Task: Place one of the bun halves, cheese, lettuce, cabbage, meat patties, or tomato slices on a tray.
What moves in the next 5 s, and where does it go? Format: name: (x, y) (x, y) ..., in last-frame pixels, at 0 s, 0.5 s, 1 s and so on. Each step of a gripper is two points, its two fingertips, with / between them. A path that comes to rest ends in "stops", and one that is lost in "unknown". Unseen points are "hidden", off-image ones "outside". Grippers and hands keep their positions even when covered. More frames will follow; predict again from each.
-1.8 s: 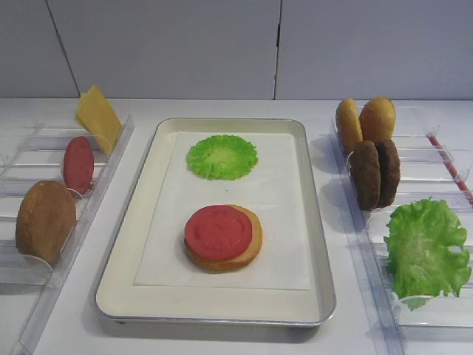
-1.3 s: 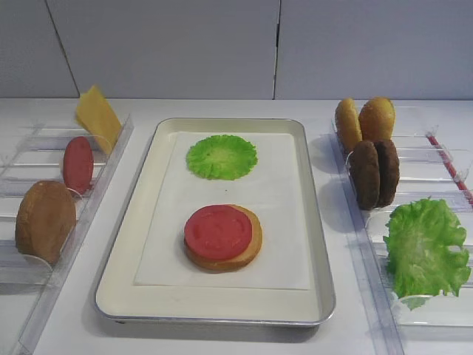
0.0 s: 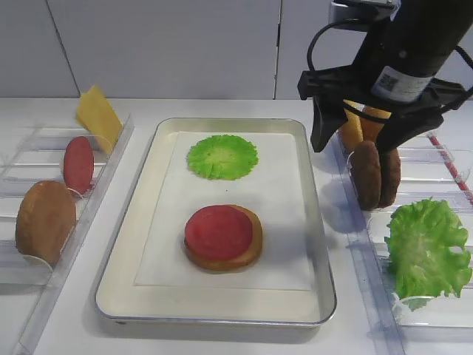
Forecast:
brown meat patty: (365, 175) (365, 175) (365, 175) (365, 175) (365, 175) (365, 175) (375, 180) (391, 188) (407, 197) (310, 205) (238, 184)
brown meat patty: (386, 173) (386, 173) (386, 173) (386, 173) (386, 173) (386, 173) hidden hidden hidden hidden (375, 175)
robot's right gripper: (319, 144)/(366, 145) (324, 140)/(369, 139) (325, 148)/(368, 148) (324, 156)/(366, 155) (347, 155)/(364, 155) (353, 155)/(364, 154) (361, 135)/(373, 135) (354, 107)/(366, 109) (425, 144)/(439, 146) (330, 196)/(341, 201) (239, 181)/(247, 187)

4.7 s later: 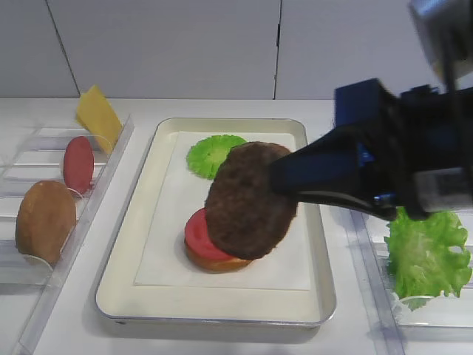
brown meat patty: (251, 200) (228, 173) (219, 183) (211, 214) (223, 206) (217, 216) (215, 218) (219, 223) (220, 225) stops
brown meat patty: hidden (375, 175) (375, 175) (374, 175) (373, 175) (372, 175) (371, 175) (361, 175) stops
robot's right gripper: (275, 176)/(285, 181) (247, 145)/(253, 152) (237, 163)/(242, 170) (227, 193)/(232, 199) (230, 195)/(235, 201) (234, 195)/(239, 201) (233, 198)/(237, 204) (229, 195)/(241, 210) (242, 187)/(257, 203) (244, 172)/(260, 186) (257, 172)/(275, 181)

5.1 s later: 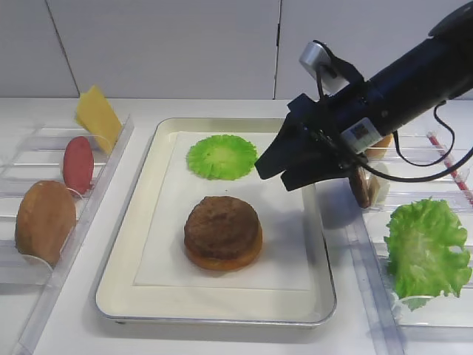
robot's right gripper: (260, 171)/(278, 180) (242, 124)/(258, 138) (253, 137)/(270, 146) (359, 85)/(387, 82) outside outside outside stops

